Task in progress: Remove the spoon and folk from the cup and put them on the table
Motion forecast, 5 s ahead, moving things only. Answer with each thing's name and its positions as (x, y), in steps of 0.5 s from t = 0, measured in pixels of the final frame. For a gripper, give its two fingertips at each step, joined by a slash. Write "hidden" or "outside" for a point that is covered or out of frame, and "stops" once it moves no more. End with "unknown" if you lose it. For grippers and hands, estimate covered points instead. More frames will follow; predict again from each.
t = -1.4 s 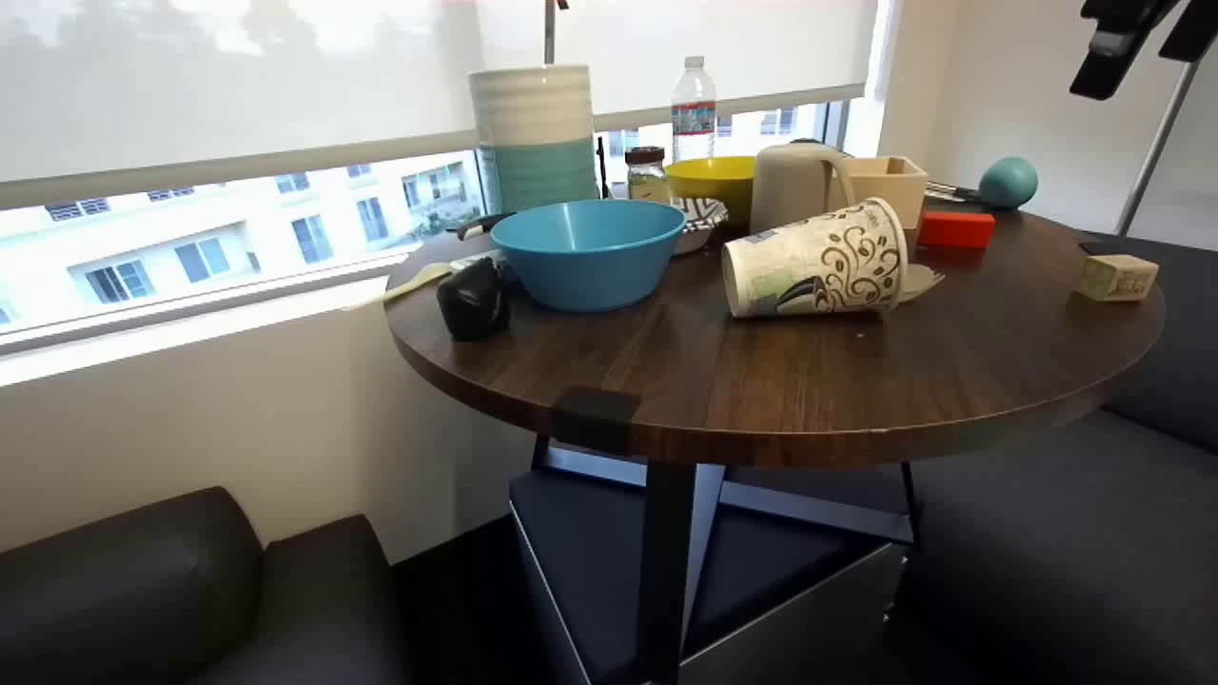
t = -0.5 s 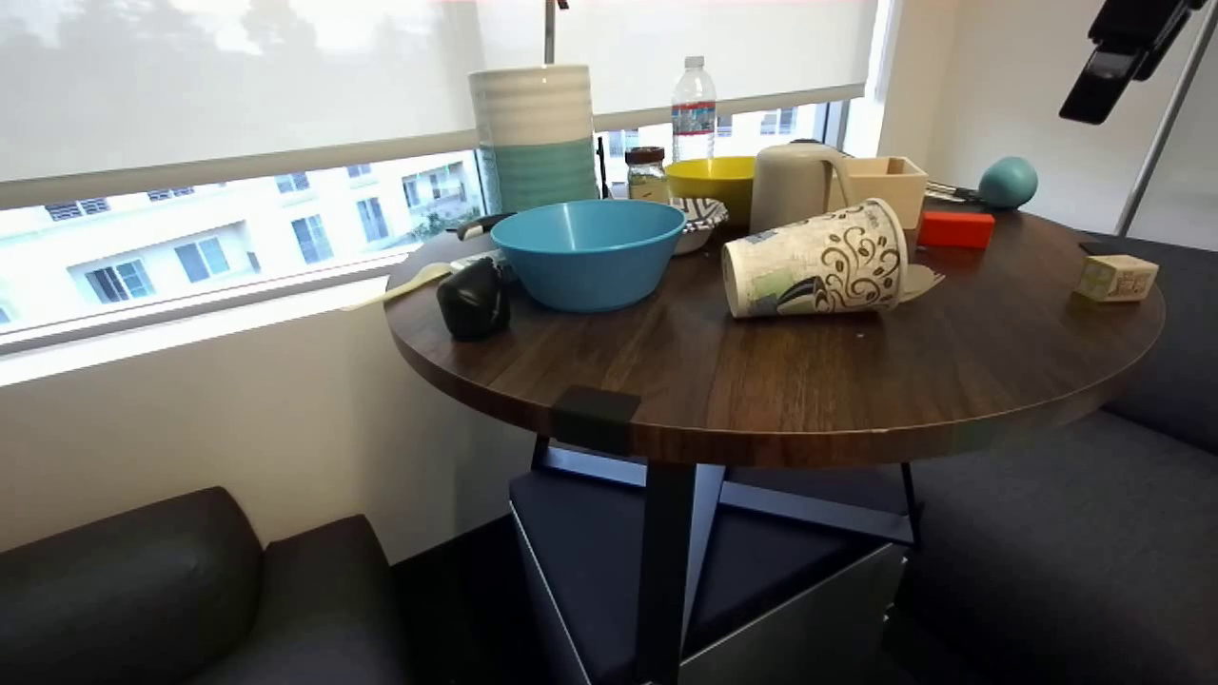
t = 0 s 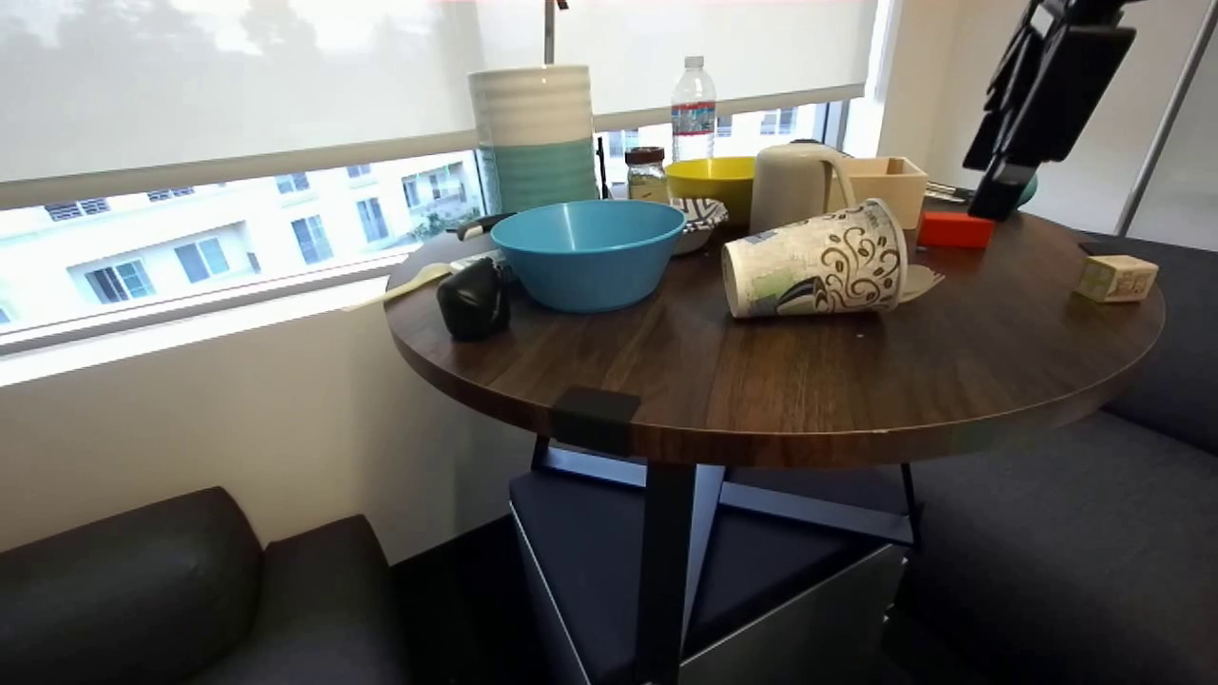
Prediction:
gripper: (978, 167)/(983, 214) (974, 183)/(985, 228) (923, 215)/(948, 257) (892, 245)/(933, 290) (865, 260)/(892, 297) (864, 268)/(884, 298) (866, 274)/(876, 290) (862, 263)/(884, 294) (864, 268)/(880, 290) (865, 265)/(881, 287) (871, 273)/(872, 274)

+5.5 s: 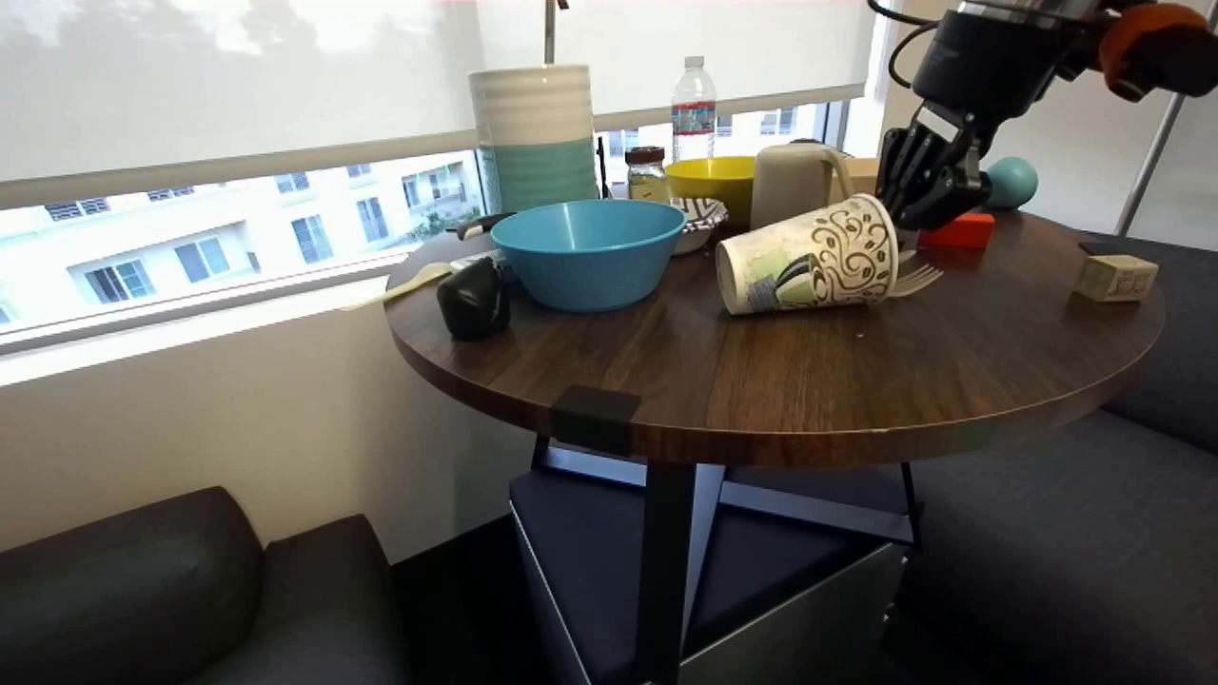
cream plastic spoon: (853, 255) (892, 223) (957, 204) (978, 216) (976, 249) (974, 260) stops
gripper: (874, 259)/(875, 261) (915, 212)/(916, 213) (990, 192)/(990, 193) (1012, 206)/(1012, 207) (1006, 234)/(1005, 238) (1002, 231)/(994, 257) (1026, 212)/(1001, 230) (1023, 241)/(984, 220) (982, 251)/(931, 196) (976, 262)/(921, 204) (959, 279)/(900, 222)

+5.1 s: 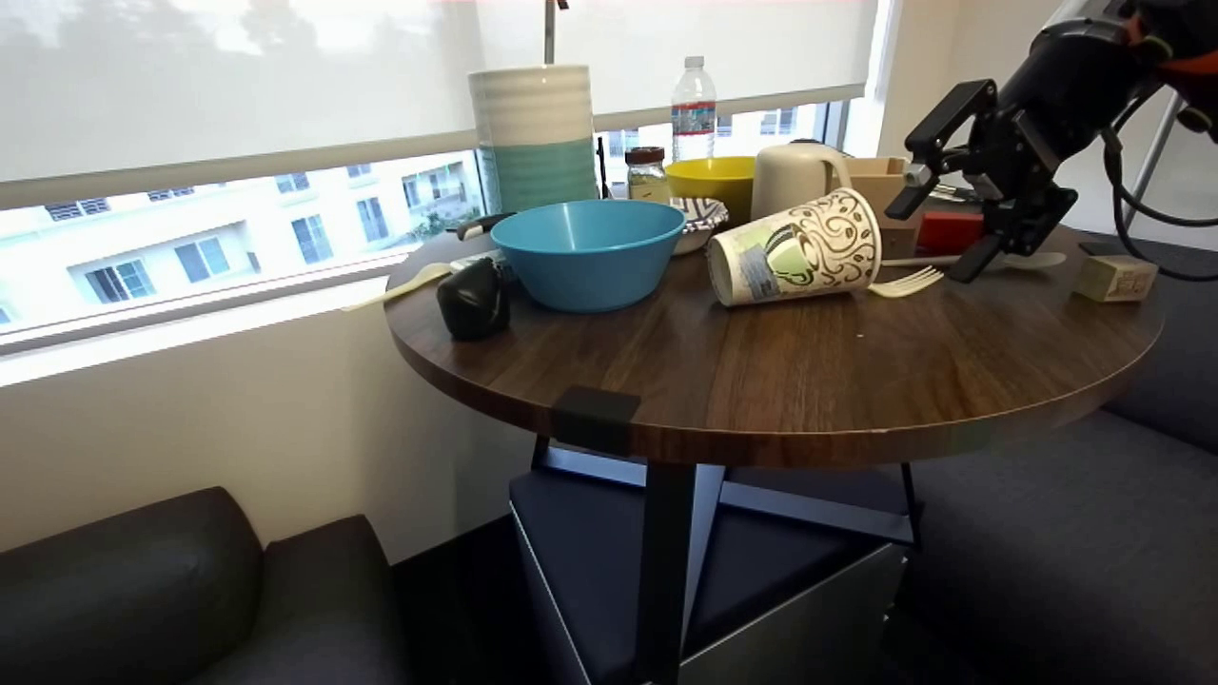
cream plastic fork: (845, 284) (844, 284) (841, 283) (854, 277) (917, 252) (981, 228) (1011, 223) (1034, 224) (995, 242) (969, 256) (970, 261)
gripper: (957, 281)/(898, 225) (934, 289)/(903, 261) (919, 282)/(917, 280) (925, 276)/(923, 274) (977, 241)/(975, 239) (1065, 205)/(1063, 202) (1132, 198)/(1130, 196) (1132, 204)/(1131, 202) (1086, 220)/(1084, 218) (1050, 238)/(1047, 236) (1061, 248)/(1047, 240)

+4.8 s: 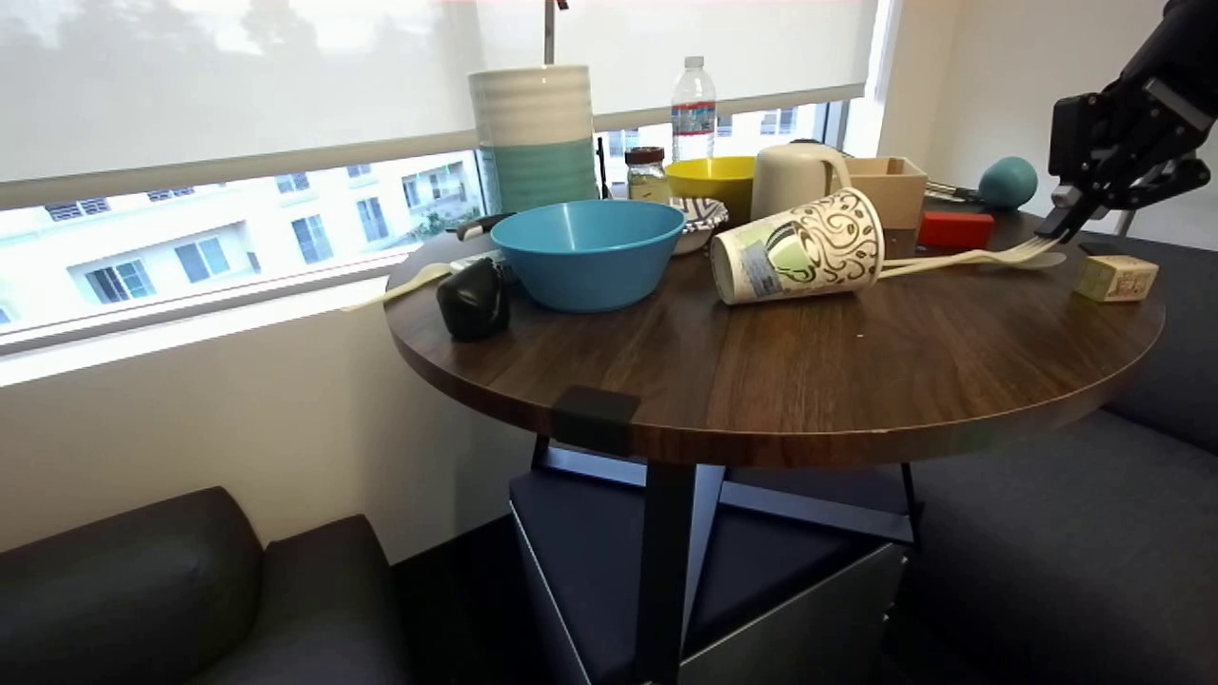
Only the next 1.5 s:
gripper: (1052, 243)/(1050, 241) (1078, 251)/(1036, 228) (1131, 183)/(1053, 148) (1123, 104)/(1073, 80)

